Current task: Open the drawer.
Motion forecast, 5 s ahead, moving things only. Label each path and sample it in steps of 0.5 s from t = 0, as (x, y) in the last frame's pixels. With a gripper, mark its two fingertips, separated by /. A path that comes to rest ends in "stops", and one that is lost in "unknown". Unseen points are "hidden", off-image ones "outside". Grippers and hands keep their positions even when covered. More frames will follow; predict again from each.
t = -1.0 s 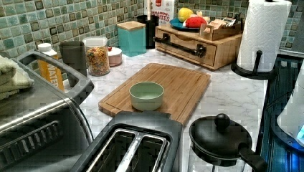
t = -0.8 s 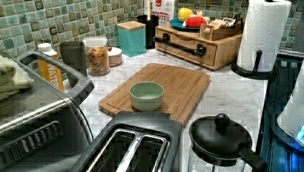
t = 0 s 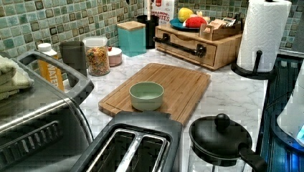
robot gripper: (128, 4)/(149, 0) (133, 13)/(154, 10) (145, 19)/(165, 14) (156, 27)/(174, 23) (162, 38)/(180, 34) (159, 42)/(175, 35) (156, 47)/(170, 41) (158, 51)/(171, 44) (158, 54)/(173, 48) (159, 57)/(174, 51) (154, 59)/(170, 53)

